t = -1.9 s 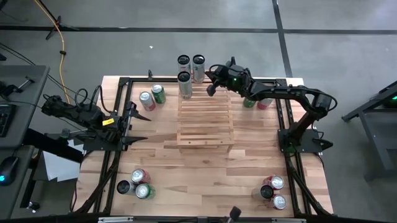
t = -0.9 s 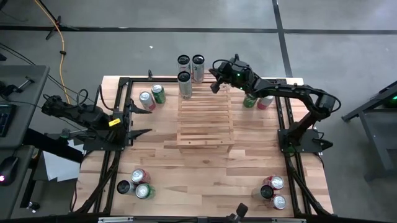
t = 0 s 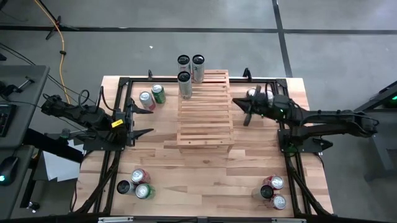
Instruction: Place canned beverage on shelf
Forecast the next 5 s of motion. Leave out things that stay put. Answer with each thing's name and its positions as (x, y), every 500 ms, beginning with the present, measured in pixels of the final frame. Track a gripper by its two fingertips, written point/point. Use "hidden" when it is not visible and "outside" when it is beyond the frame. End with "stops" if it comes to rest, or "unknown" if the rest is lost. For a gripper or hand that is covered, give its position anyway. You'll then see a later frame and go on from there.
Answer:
robot's left gripper: (154, 113)/(154, 129) (154, 111)/(155, 127) (156, 112)/(158, 128) (156, 109)/(159, 124) stops
robot's right gripper: (232, 99)/(232, 99) (231, 107)/(231, 106) (231, 106)/(231, 106) (231, 106)/(231, 106) (231, 106)/(231, 106) (231, 106)/(231, 106) (231, 106)/(231, 106) (231, 106)/(231, 106) (231, 106)/(231, 106) (231, 106)/(231, 106) (233, 119)/(233, 119)

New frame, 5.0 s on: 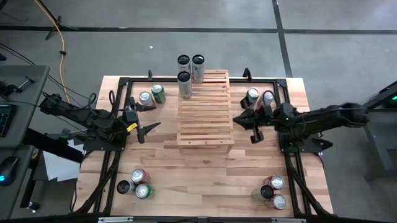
robot's right gripper: (233, 119)/(233, 119) (210, 114)/(210, 114) (214, 114)/(218, 104) (233, 139)/(240, 129) (257, 172)/(270, 164) (259, 185)/(273, 177) (258, 189)/(272, 183) (258, 194)/(273, 187) (259, 195)/(274, 189) (259, 197)/(274, 189) (262, 195)/(270, 189)

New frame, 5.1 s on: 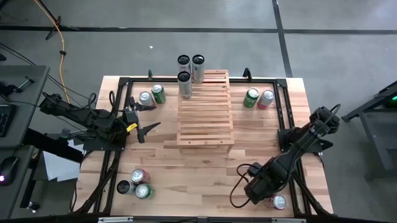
tall silver can with black top: hidden (212, 178) (189, 143) (180, 135) (175, 132) (172, 131) (170, 131) (164, 126) (156, 121) (149, 115) (161, 114)
robot's left gripper: (157, 107)/(160, 122) (157, 108)/(160, 123) (161, 123)/(160, 139) (168, 127)/(166, 143) (169, 123)/(169, 139) (169, 124)/(169, 139) (169, 125)/(169, 140) (168, 122)/(169, 133) (157, 104)/(162, 115) (151, 112)/(152, 124) (163, 111)/(164, 123)
robot's right gripper: (260, 194)/(268, 187) (223, 181)/(226, 171) (202, 148)/(202, 136) (192, 133)/(193, 122) (190, 138)/(189, 126) (187, 135)/(187, 123) (185, 135)/(185, 122) (186, 136)/(185, 119) (196, 132)/(198, 115) (181, 126)/(184, 108) (181, 129)/(182, 111)

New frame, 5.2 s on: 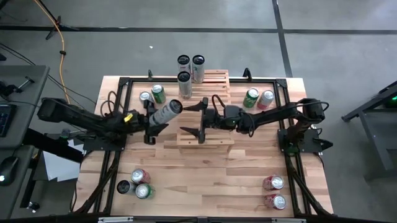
tall silver can with black top: (166, 113) (181, 118) (183, 119) (188, 119) (200, 114) (209, 102) (205, 91) (202, 87) stops
robot's left gripper: (168, 112)/(169, 123) (183, 118)/(183, 129) (185, 118)/(185, 129) (184, 114)/(186, 130) (169, 107)/(170, 123) (153, 96)/(157, 110) stops
robot's right gripper: (181, 126)/(183, 109) (181, 125)/(183, 108) (181, 127)/(182, 110) (183, 122)/(184, 111) (198, 115)/(205, 105) (200, 106)/(208, 97) (197, 89)/(204, 80) (195, 90)/(200, 81) (195, 86)/(200, 77) stops

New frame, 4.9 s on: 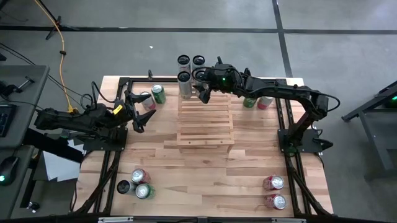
robot's left gripper: (152, 96)/(156, 110) (152, 96)/(156, 110) (152, 96)/(156, 110) (152, 96)/(157, 110) (152, 97)/(157, 111) (153, 98)/(158, 112) (154, 99)/(159, 114) (153, 97)/(158, 112) (154, 96)/(161, 109) (163, 95)/(163, 95) (171, 91)/(171, 91)
robot's right gripper: (193, 85)/(199, 75) (193, 87)/(199, 75) (195, 89)/(202, 74) (208, 93)/(214, 78) (216, 103)/(222, 88) (225, 103)/(232, 88) (235, 104)/(243, 89) (225, 101)/(234, 88) (217, 88)/(218, 86) (217, 86)/(217, 86) (214, 87)/(214, 87)

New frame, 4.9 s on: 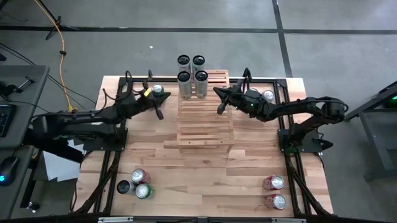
robot's left gripper: (171, 93)/(171, 93) (175, 90)/(175, 90) (175, 89)/(175, 89) (173, 89)/(173, 89) (158, 100)/(158, 100) (155, 112)/(155, 112) (155, 111)/(155, 111) (155, 111)/(155, 111) (152, 144)/(151, 145) (164, 151)/(158, 163) (157, 158)/(150, 173)
robot's right gripper: (214, 87)/(214, 87) (209, 87)/(209, 87) (206, 87)/(206, 87) (207, 86)/(207, 86) (214, 88)/(214, 88) (213, 101)/(213, 101) (213, 107)/(213, 107) (217, 106)/(217, 106) stops

